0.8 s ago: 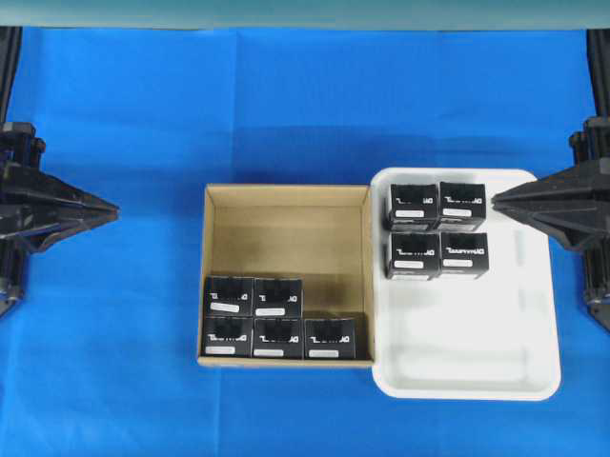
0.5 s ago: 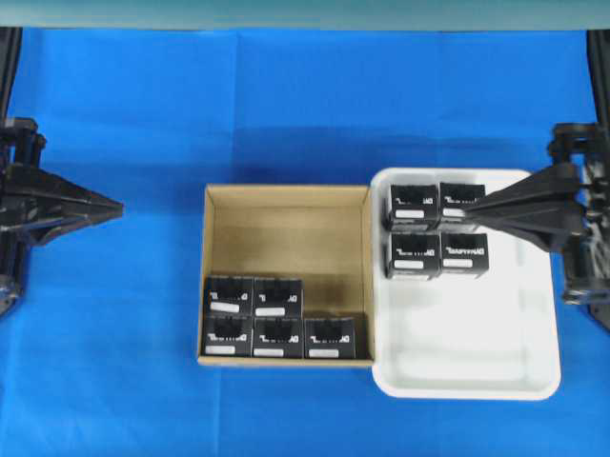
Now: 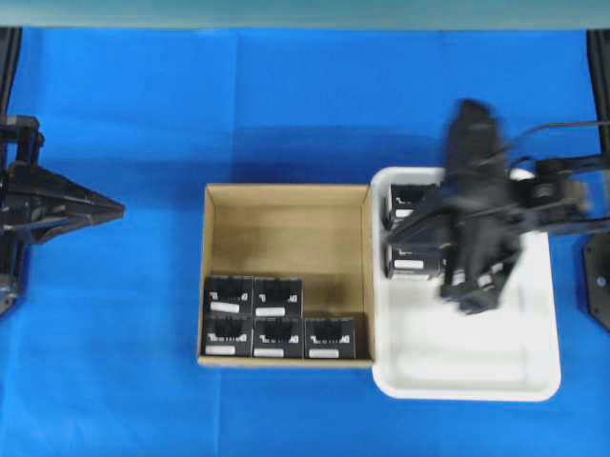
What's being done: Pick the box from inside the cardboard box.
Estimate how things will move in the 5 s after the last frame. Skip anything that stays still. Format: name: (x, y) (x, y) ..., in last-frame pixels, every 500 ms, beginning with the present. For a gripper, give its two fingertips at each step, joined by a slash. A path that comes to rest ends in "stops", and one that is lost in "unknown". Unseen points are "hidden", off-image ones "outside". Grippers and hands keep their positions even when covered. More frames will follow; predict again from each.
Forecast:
small black box with white label: (278, 297) (278, 297) (278, 297) (278, 297) (278, 297) (278, 297) (278, 297) (279, 294) (280, 279) (279, 273) (278, 270)
robot's left gripper: (97, 195)/(97, 195) (99, 197)/(99, 197) (97, 195)/(97, 195) (96, 197)/(96, 197) (95, 201)/(95, 201) (96, 201)/(96, 201) (96, 202)/(96, 202) (96, 209)/(96, 209) stops
robot's right gripper: (391, 248)/(392, 244) (321, 263)/(321, 259) (288, 277)/(288, 251) (276, 313)/(278, 249) (271, 324)/(273, 263) (270, 328)/(272, 269) (272, 326)/(272, 267) (275, 315)/(274, 257) (272, 303)/(272, 246) (272, 300)/(271, 243) (271, 296)/(270, 260)

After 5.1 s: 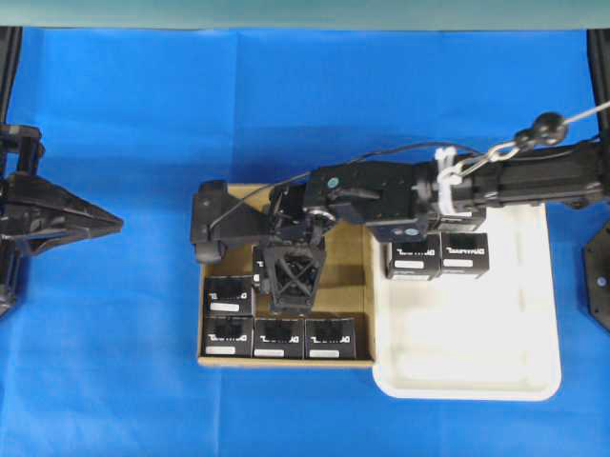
small black box with white label: (278, 269) (333, 241) (435, 298) (429, 305) (421, 312) stops
robot's right gripper: (269, 293)/(269, 257) (320, 267)/(317, 224) (427, 322)/(424, 278) (419, 337)/(416, 297) (412, 338)/(410, 299) (408, 344)/(405, 293) (400, 346)/(397, 289) (386, 331)/(383, 270) (387, 311)/(384, 245) (384, 294)/(381, 225) (395, 279)/(392, 207)

